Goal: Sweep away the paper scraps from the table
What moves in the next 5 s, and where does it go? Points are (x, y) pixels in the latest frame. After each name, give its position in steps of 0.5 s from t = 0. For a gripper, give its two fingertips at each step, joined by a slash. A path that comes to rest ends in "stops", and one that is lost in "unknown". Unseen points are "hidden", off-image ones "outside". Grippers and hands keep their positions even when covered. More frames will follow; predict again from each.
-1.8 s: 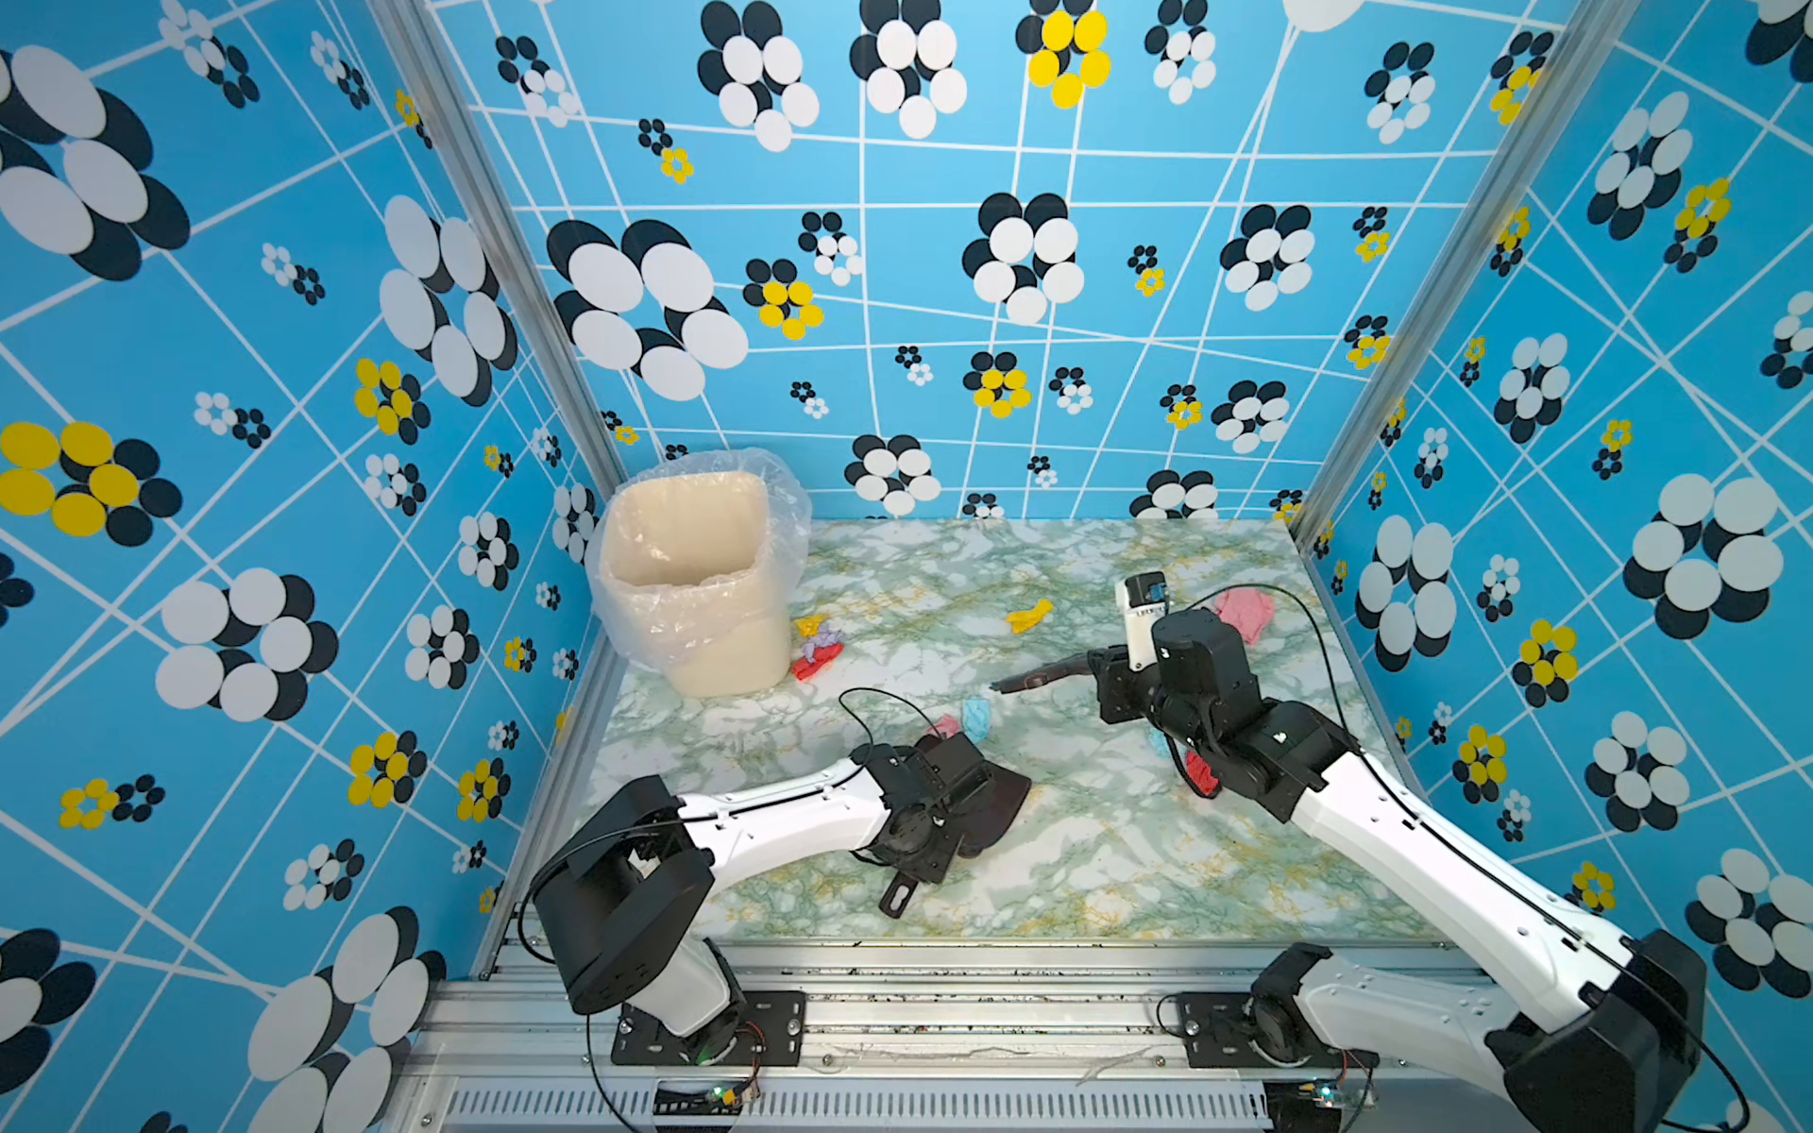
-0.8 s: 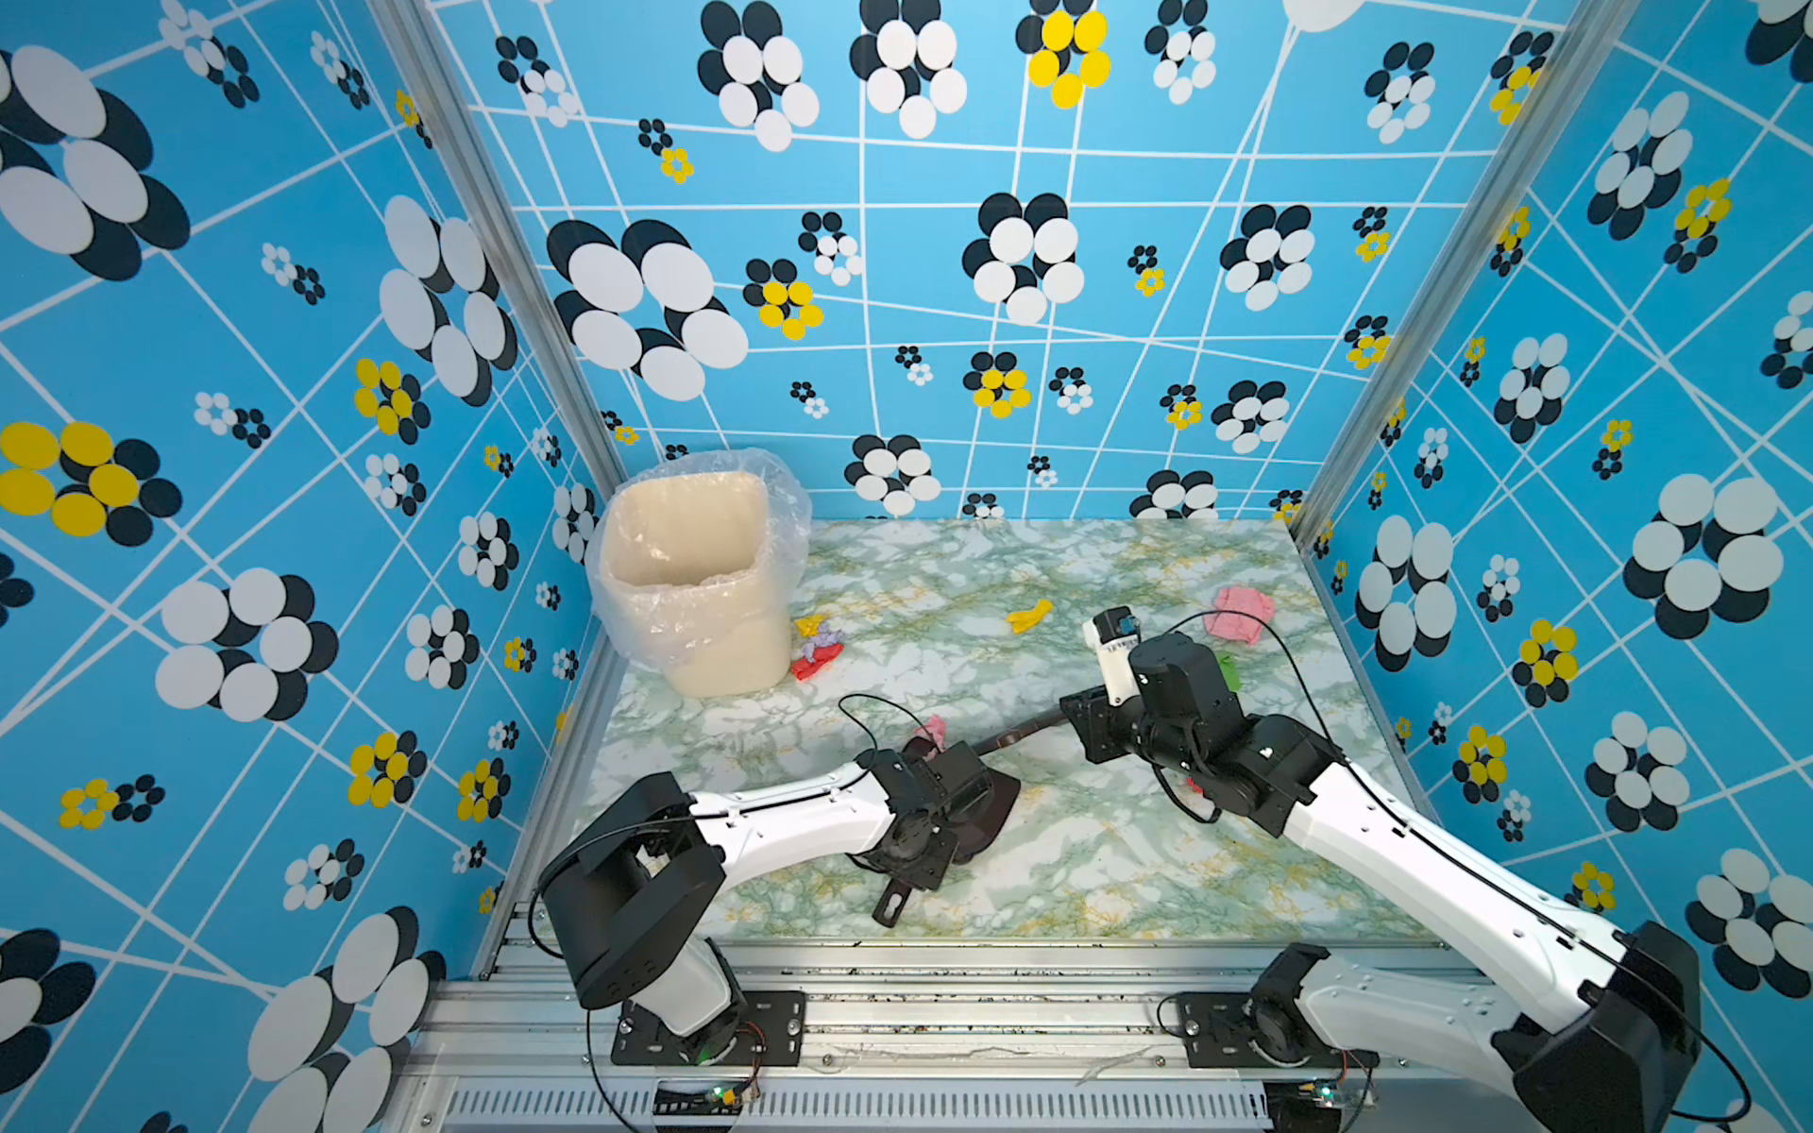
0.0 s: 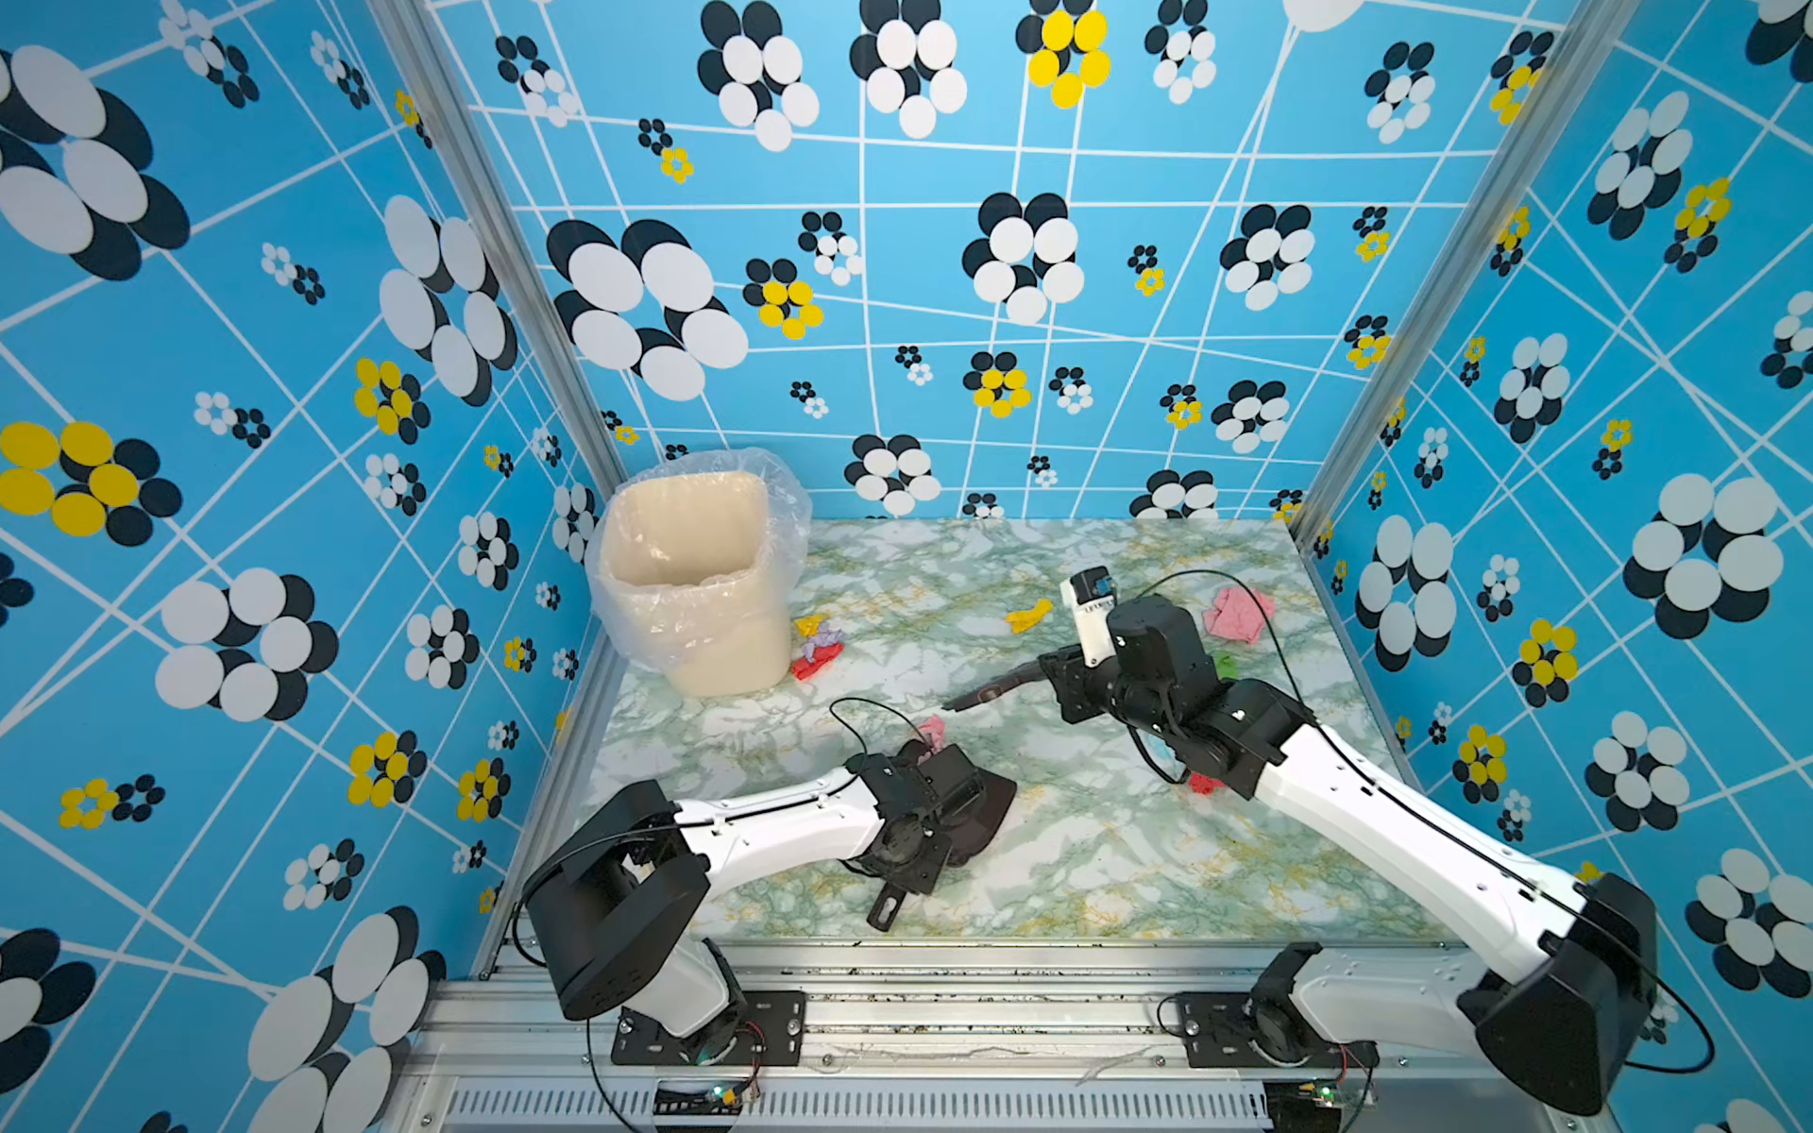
dark dustpan: (952, 824) (955, 823) (962, 819) (970, 814) (967, 810) (944, 811) (910, 796) (888, 751) (879, 682) (860, 614) (819, 552)
dark hand brush: (1014, 680) (1009, 704) (1022, 710) (1045, 719) (1045, 724) (1017, 641) (1017, 594) (1085, 600) (1072, 656) (1066, 665) (1060, 668)
light blue paper scrap: hidden hidden (976, 795) (981, 796) (973, 803) (951, 817) (923, 813) (899, 771) (893, 688) (867, 613) (814, 557)
small pink paper scrap: (932, 731) hidden hidden hidden hidden (901, 762) (876, 752) (849, 704) (836, 633) hidden hidden
left gripper: (898, 867)/(915, 875) (903, 863)/(920, 872) (910, 860)/(927, 868) (916, 857)/(934, 865) (912, 854)/(929, 862) (891, 862)/(908, 871) (863, 861)/(882, 867) (837, 827)/(857, 833) (830, 758)/(850, 764) (818, 695)/(838, 698) (792, 626)/(812, 626)
right gripper: (1042, 657)/(1048, 677) (1034, 679)/(1041, 699) (1048, 687)/(1056, 707) (1072, 697)/(1081, 715) (1076, 700)/(1084, 719) (1052, 624)/(1056, 644) (1055, 575)/(1058, 595) (1135, 585)/(1138, 605) (1120, 637)/(1123, 656) (1114, 645)/(1117, 665) (1109, 649)/(1112, 667)

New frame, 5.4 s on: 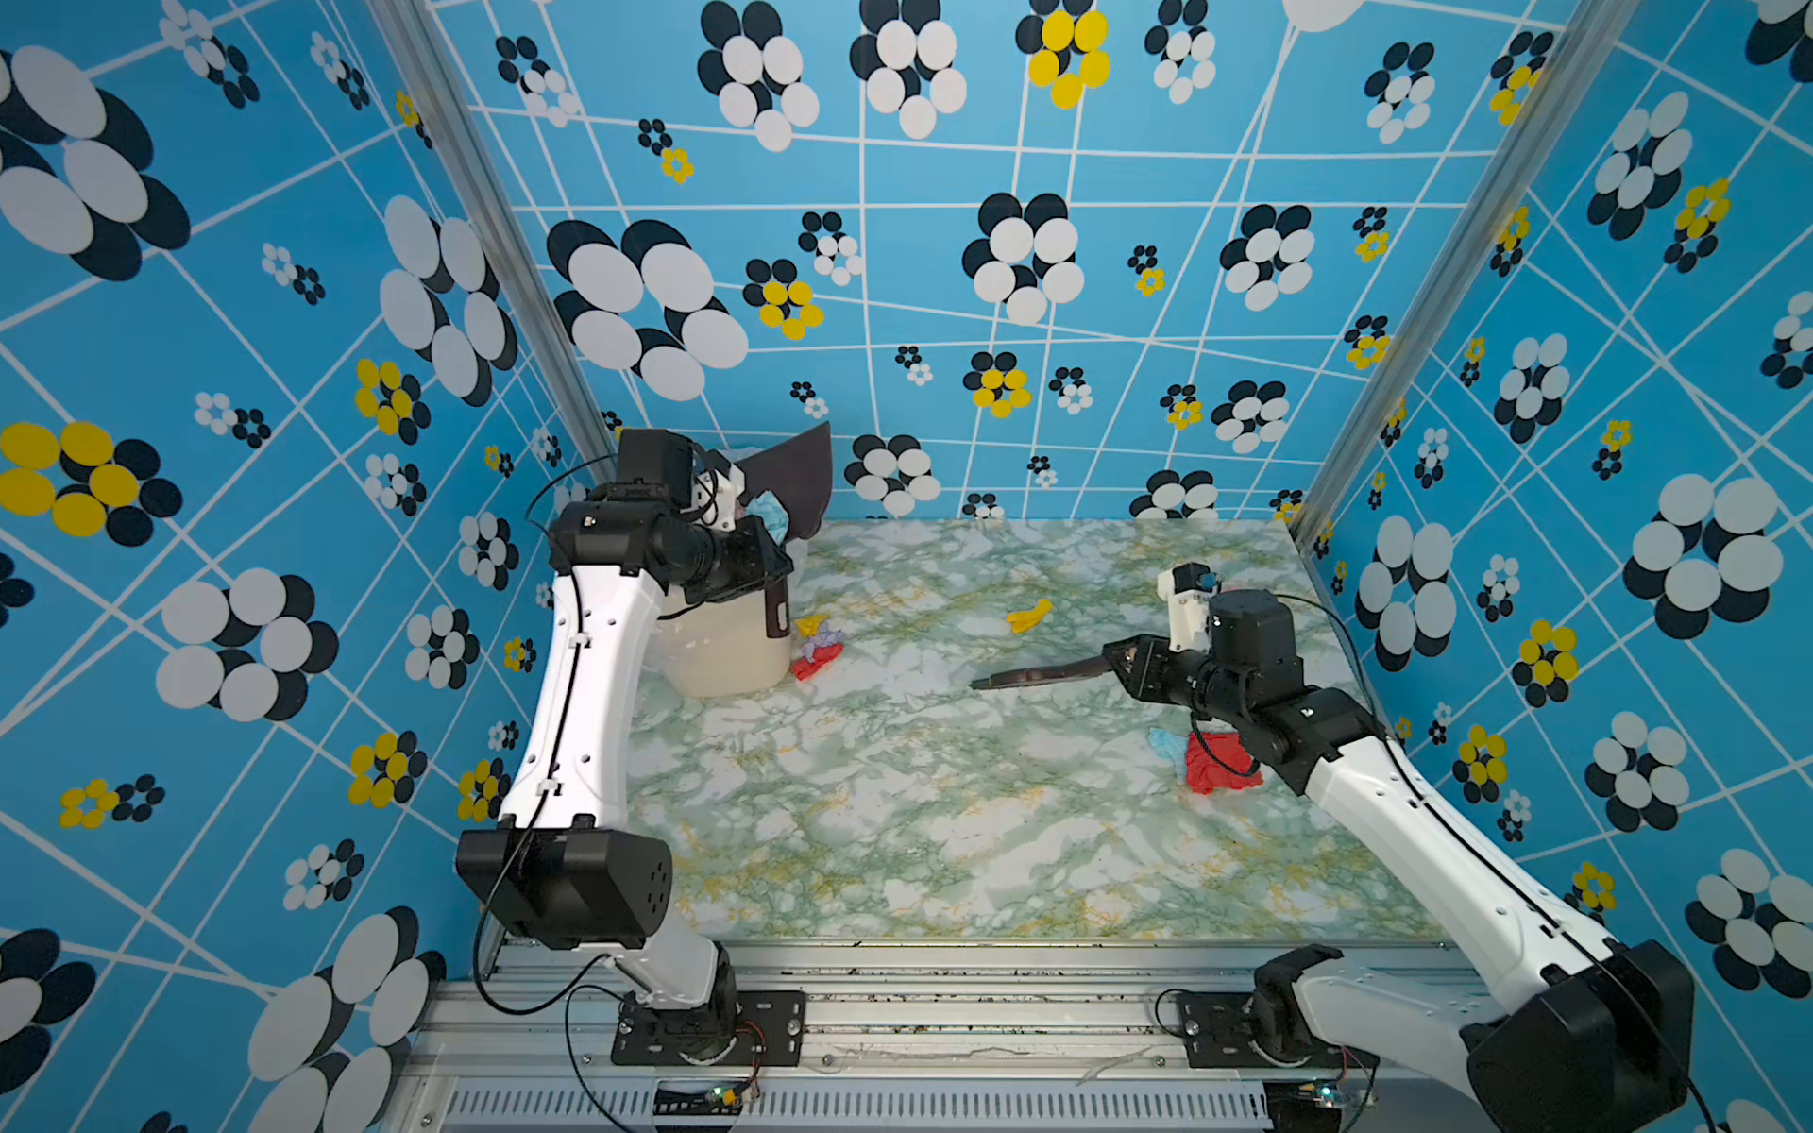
dark dustpan: (782, 504) (746, 472) (739, 458) (735, 445) (756, 482) (774, 586) (771, 651) (777, 671) (800, 692) (834, 725) (866, 759)
dark hand brush: (1054, 671) (1054, 671) (1054, 670) (1030, 649) (955, 611) (895, 589) (870, 604) (881, 650) (930, 664) (990, 651) (1042, 639)
small red paper scrap: (816, 660) (816, 660) (816, 660) (816, 660) (816, 660) (816, 660) hidden (867, 714) (883, 714) (912, 716) (937, 717)
yellow paper scrap: (807, 626) (807, 626) (807, 626) (807, 626) (807, 626) hidden hidden (853, 668) (868, 670) (898, 674) (924, 677)
lilac paper scrap: (821, 643) (821, 643) (821, 643) (821, 643) (821, 643) hidden hidden hidden hidden hidden (932, 700)
left gripper: (768, 569)/(788, 566) (745, 538)/(765, 529) (743, 522)/(761, 510) (741, 516)/(760, 505) (760, 568)/(782, 558) (771, 675)/(794, 666) (763, 736)/(786, 729) (768, 752)/(791, 746) (787, 768)/(809, 764) (811, 795)/(832, 795) (834, 823)/(854, 826)
right gripper: (1105, 651)/(1108, 668) (1105, 651)/(1108, 668) (1104, 650)/(1106, 667) (1084, 634)/(1085, 652) (1016, 604)/(1014, 624) (941, 586)/(937, 605) (903, 599)/(899, 616) (915, 639)/(912, 656) (973, 652)/(970, 669) (1039, 643)/(1036, 660) (1095, 633)/(1092, 651)

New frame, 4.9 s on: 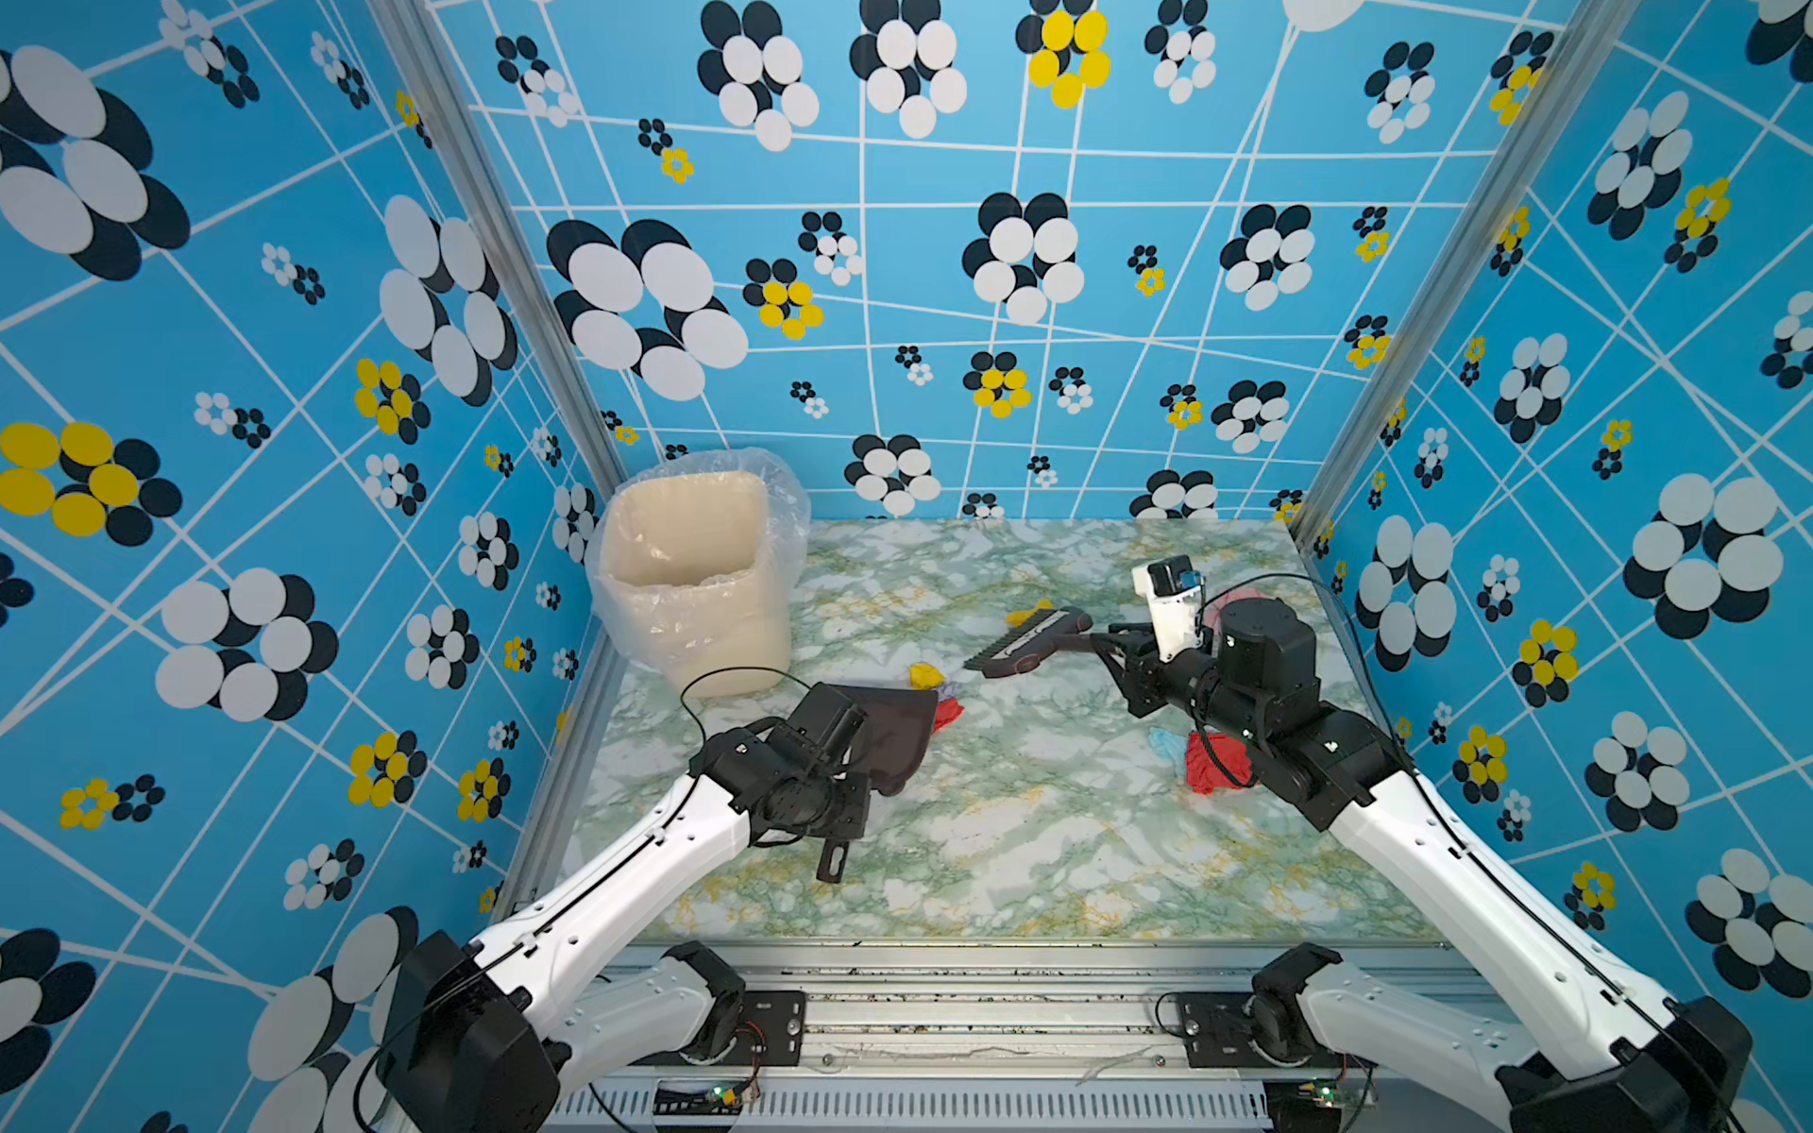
dark dustpan: (864, 753) (881, 798) (898, 819) (913, 807) (919, 803) (922, 802) stops
dark hand brush: (1042, 640) (1038, 634) (1023, 617) (1011, 669) (1014, 720) (1006, 705) (996, 672) (997, 697) (1013, 717) (1049, 688) (1041, 705)
small red paper scrap: (938, 717) (936, 717) (935, 717) (939, 741) (940, 777) (944, 782) (948, 780) (951, 779) (959, 788) (963, 802) (963, 805)
left gripper: (833, 819)/(853, 821) (841, 853)/(861, 858) (853, 864)/(873, 870) (871, 852)/(891, 859) (877, 848)/(897, 856) stops
right gripper: (1096, 634)/(1093, 651) (1086, 626)/(1083, 645) (1062, 609)/(1062, 629) (1046, 659)/(1044, 679) (1050, 709)/(1047, 729) (1039, 697)/(1038, 715) (1023, 668)/(1025, 686) (1027, 685)/(1029, 705) (1042, 702)/(1045, 722) (1075, 674)/(1078, 693) (1066, 689)/(1070, 709)

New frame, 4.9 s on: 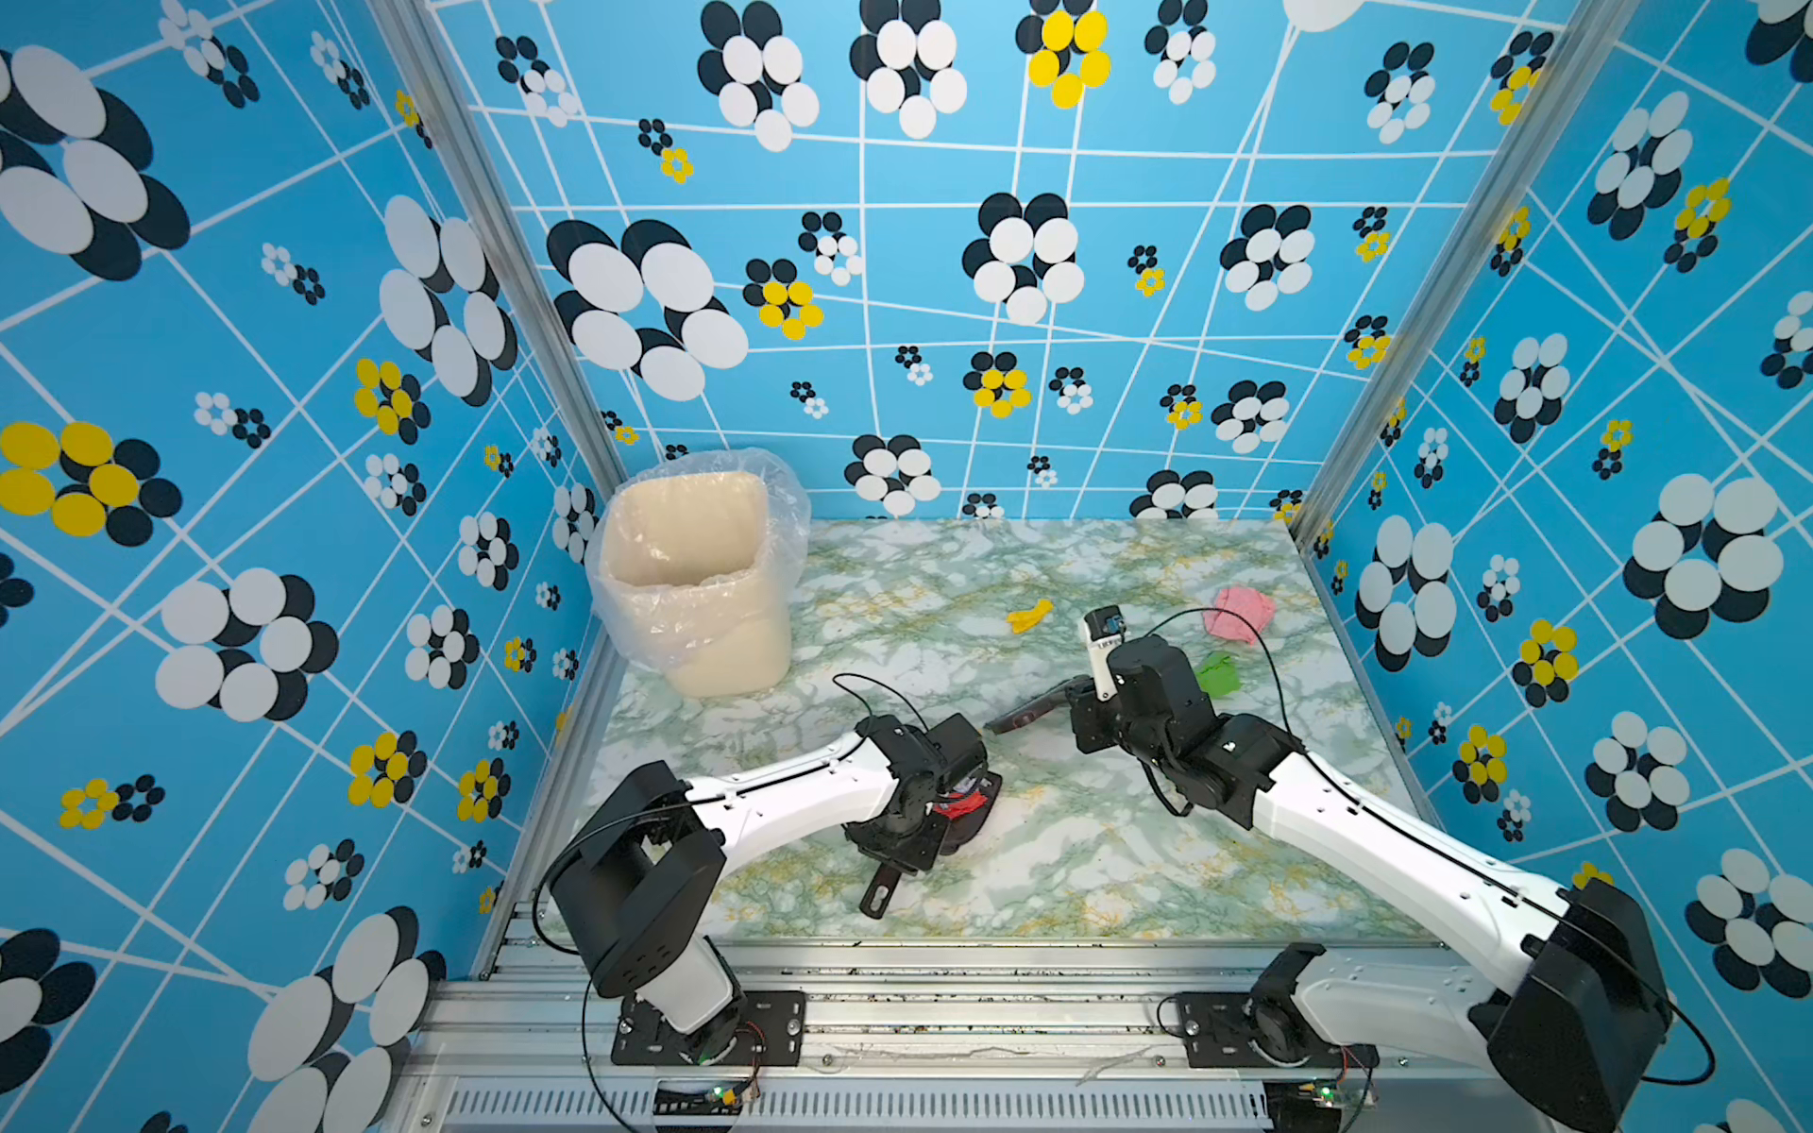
dark dustpan: (932, 810) (932, 810) (935, 807) (938, 792) (938, 756) (924, 669) (937, 607) (915, 548) (857, 516) (783, 499) (736, 481)
dark hand brush: (1045, 702) (1028, 714) (1040, 719) (1090, 698) (1128, 705) (1133, 708) (1128, 719) (1118, 719) (1109, 719) (1098, 720) (1093, 723)
small red paper scrap: (963, 804) (963, 807) (957, 816) (961, 804) (963, 773) (953, 680) (957, 619) (931, 554) (872, 522) (779, 520) (738, 509)
yellow paper scrap: hidden hidden hidden hidden (938, 697) (930, 615) (937, 559) (901, 500) (831, 484) (738, 508) (691, 499)
lilac paper scrap: hidden hidden hidden hidden hidden (935, 660) (940, 602) (910, 539) (848, 513) (765, 524) hidden
left gripper: (887, 853)/(906, 861) (887, 853)/(906, 861) (889, 850)/(906, 858) (889, 839)/(909, 848) (889, 815)/(909, 823) (881, 734)/(901, 742) (889, 670)/(909, 678) (869, 609)/(888, 617) (823, 582)/(843, 586) (765, 572)/(785, 566) (731, 553)/(751, 544)
right gripper: (1071, 685)/(1074, 705) (1054, 700)/(1060, 719) (1074, 708)/(1077, 728) (1121, 698)/(1121, 718) (1156, 702)/(1156, 722) (1159, 705)/(1159, 725) (1153, 713)/(1153, 733) (1147, 713)/(1148, 733) (1140, 712)/(1142, 731) (1129, 711)/(1132, 731) (1124, 711)/(1127, 731)

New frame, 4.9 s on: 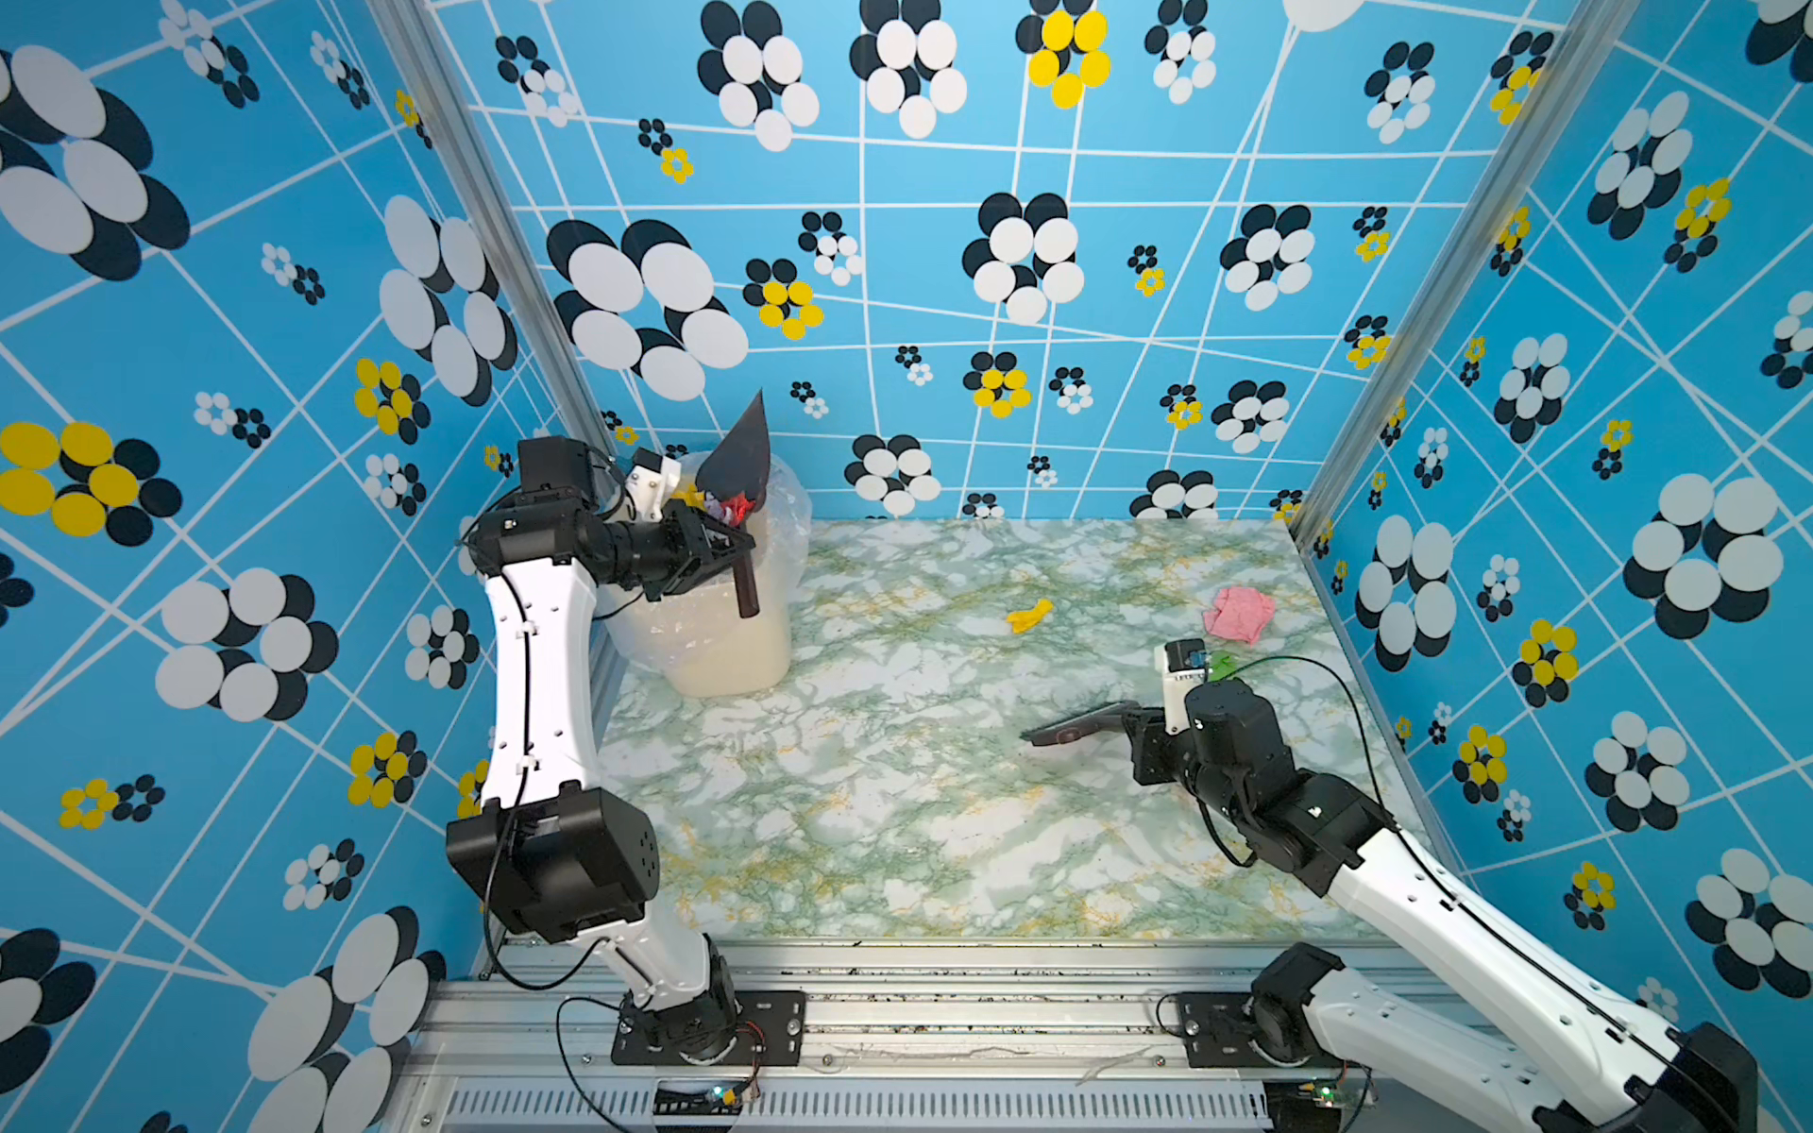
dark dustpan: (736, 482) (734, 476) (727, 462) (723, 448) (781, 454) (858, 499) (938, 572) (969, 654) (974, 701) (980, 748) (983, 753)
dark hand brush: (1093, 722) (1093, 725) (1093, 725) (1091, 718) (1100, 701) (1128, 654) (1136, 606) (1102, 564) (1076, 593) (1051, 623) (1062, 581)
left gripper: (731, 555)/(751, 547) (734, 538)/(751, 527) (727, 524)/(744, 513) (723, 512)/(742, 501) (777, 523)/(797, 514) (841, 572)/(861, 566) (898, 640)/(918, 643) (912, 708)/(929, 717) (916, 742)/(932, 752) (921, 776)/(935, 787) (924, 781)/(938, 792)
right gripper: (1125, 711)/(1128, 731) (1122, 711)/(1125, 731) (1122, 711)/(1125, 731) (1124, 709)/(1127, 729) (1138, 697)/(1136, 717) (1167, 663)/(1161, 680) (1164, 620)/(1159, 637) (1128, 569)/(1125, 586) (1102, 589)/(1102, 606) (1077, 609)/(1079, 626) (1088, 571)/(1089, 588)

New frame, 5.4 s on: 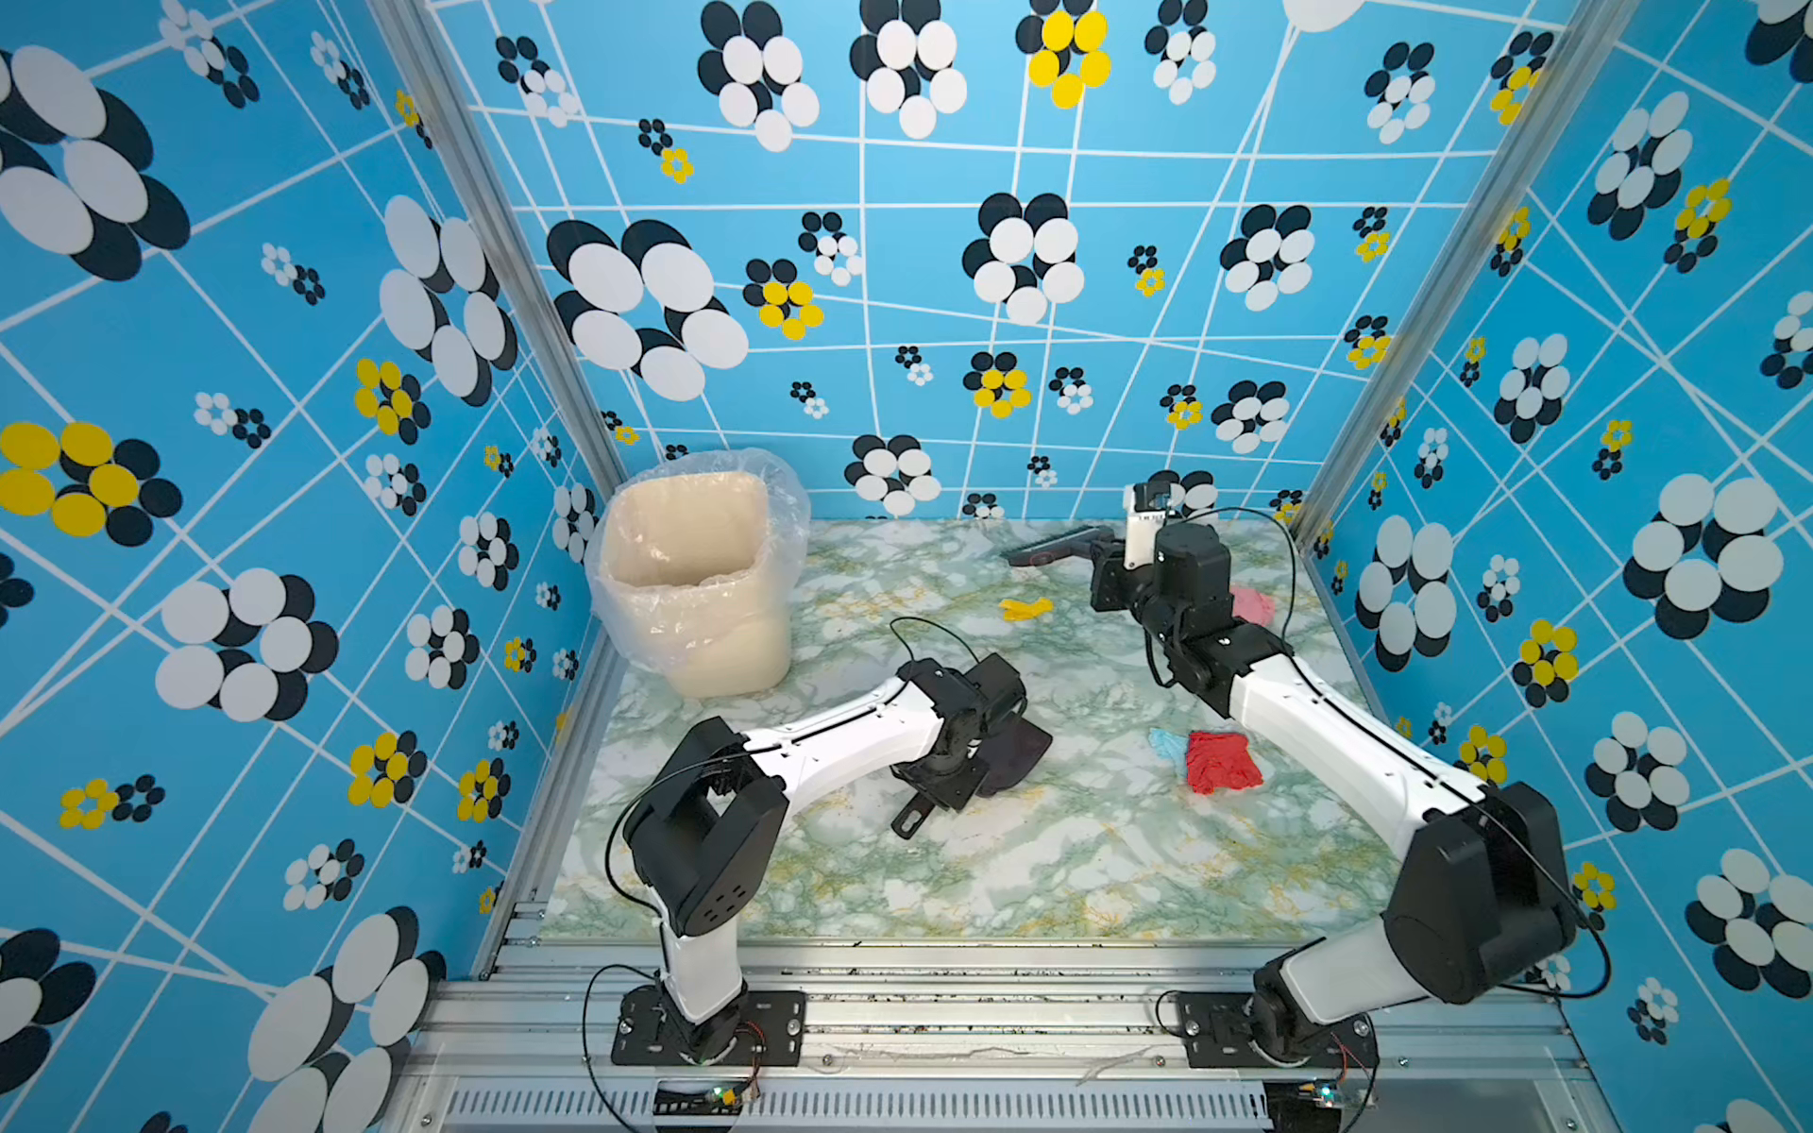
dark dustpan: (986, 756) (986, 756) (989, 759) (998, 769) (1006, 776) stops
dark hand brush: (1071, 547) (1036, 568) (1045, 606) (1116, 647) (1172, 680) (1171, 682) (1169, 684) (1167, 678) (1156, 653) (1118, 674) (1139, 683)
long yellow paper scrap: (1025, 609) (1025, 609) (1034, 626) (1065, 672) (1087, 706) (1071, 695) (1055, 683) (1042, 674) stops
large red paper scrap: (1221, 762) (1221, 762) (1221, 762) (1221, 762) (1214, 757) (1180, 732) (1146, 708) (1119, 688) stops
left gripper: (926, 785)/(941, 796) (929, 785)/(943, 796) (932, 787)/(946, 799) (940, 797)/(954, 808) (947, 805)/(961, 816) stops
right gripper: (1096, 541)/(1096, 558) (1059, 557)/(1062, 574) (1071, 595)/(1074, 612) (1146, 636)/(1148, 654) (1205, 669)/(1205, 689) (1199, 671)/(1199, 691) (1192, 673)/(1192, 692) (1189, 668)/(1188, 688) (1186, 646)/(1184, 666) (1156, 661)/(1156, 681) (1173, 671)/(1173, 691)

